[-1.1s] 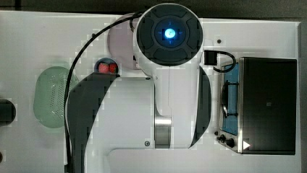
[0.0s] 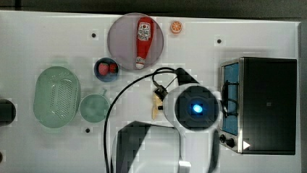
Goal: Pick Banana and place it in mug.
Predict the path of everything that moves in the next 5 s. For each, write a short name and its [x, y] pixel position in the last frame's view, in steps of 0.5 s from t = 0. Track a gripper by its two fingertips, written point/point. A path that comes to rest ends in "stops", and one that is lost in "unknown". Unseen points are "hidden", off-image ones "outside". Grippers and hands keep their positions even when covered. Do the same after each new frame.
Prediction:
peeled yellow banana: [157, 105] [157, 105] [157, 105] hidden hidden hidden [162, 112] hidden [97, 122] hidden hidden
gripper: [184, 116]/[164, 97] [177, 113]/[156, 105] [177, 110]/[158, 107] [168, 109]/[151, 108] [165, 110]/[157, 109] [169, 100]/[160, 99] [177, 114]/[166, 113] [138, 118]/[127, 117] [93, 123]/[83, 121] [94, 111]/[84, 109] [107, 116]/[92, 109]

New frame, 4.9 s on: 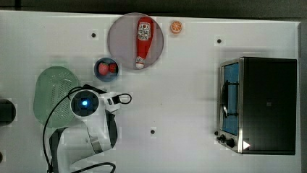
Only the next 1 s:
gripper: [105, 116]/[93, 111] [104, 111]/[83, 100] [109, 117]/[84, 103]

